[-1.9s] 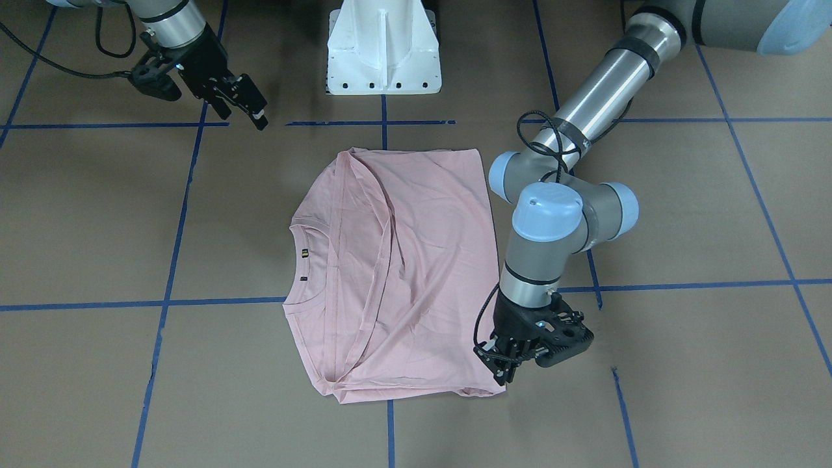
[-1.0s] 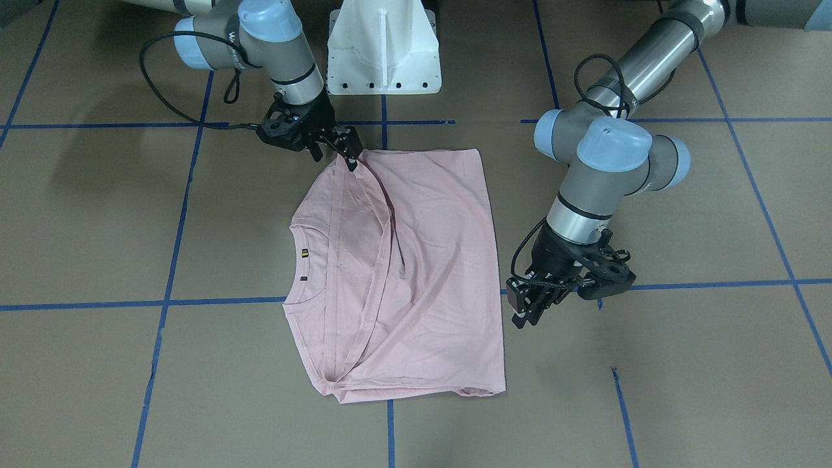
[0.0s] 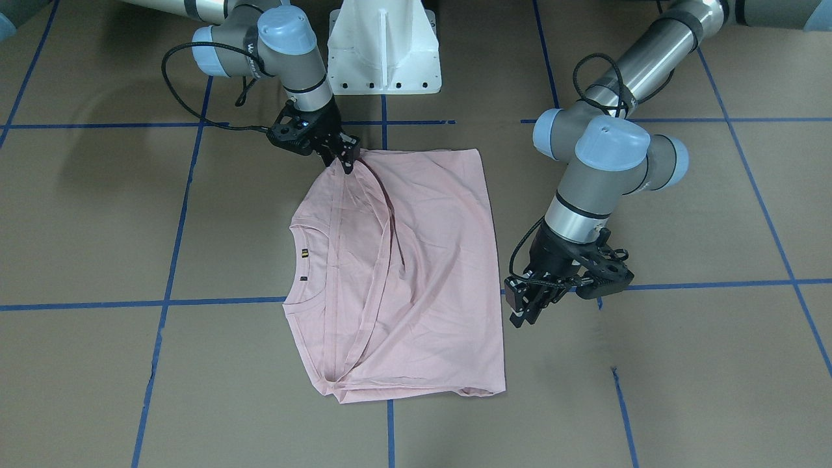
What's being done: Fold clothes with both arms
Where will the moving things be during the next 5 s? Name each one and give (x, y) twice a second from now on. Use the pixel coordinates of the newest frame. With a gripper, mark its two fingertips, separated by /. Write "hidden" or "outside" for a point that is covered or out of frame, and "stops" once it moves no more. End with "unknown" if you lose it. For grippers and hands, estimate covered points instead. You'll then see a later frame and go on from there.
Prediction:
pink T-shirt: (400, 277) (400, 277) (400, 276) (398, 273) (398, 273) (398, 273) (397, 271) (395, 265) (391, 253) (384, 236) (383, 255)
robot's left gripper: (527, 324)/(514, 327) (525, 323)/(512, 326) (489, 247)/(477, 250) (488, 184)/(474, 189) (478, 162)/(463, 170) (477, 154)/(463, 163) (476, 151)/(462, 159) (469, 154)/(467, 154) (462, 130)/(462, 130) (454, 92)/(454, 92) (473, 165)/(473, 165)
robot's right gripper: (350, 173)/(332, 167) (341, 170)/(340, 170) (340, 162)/(339, 162) (336, 159)/(335, 159) (336, 158)/(336, 158) (336, 157)/(336, 157) (337, 157)/(336, 157) (337, 157)/(336, 157) (323, 144)/(323, 144) (312, 120)/(312, 120) (312, 198)/(312, 198)

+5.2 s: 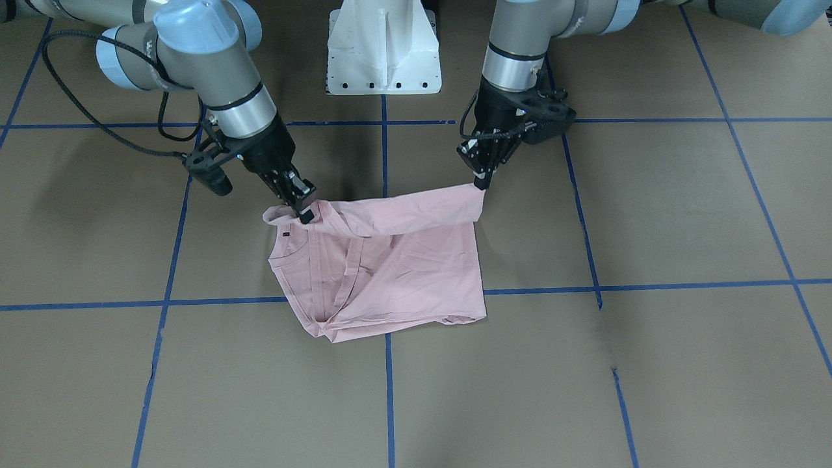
pink T-shirt: (382, 261) (383, 267) (383, 273) stops
robot's left gripper: (480, 188)/(480, 188) (486, 205)/(486, 205) (488, 260)/(488, 260) (529, 324)/(513, 330) (583, 321)/(563, 323) (742, 278)/(717, 274) outside outside outside outside outside
robot's right gripper: (310, 221)/(310, 220) (308, 247)/(308, 247) (319, 290)/(319, 290) (305, 358)/(282, 344) (197, 374)/(151, 357) outside outside outside outside outside outside

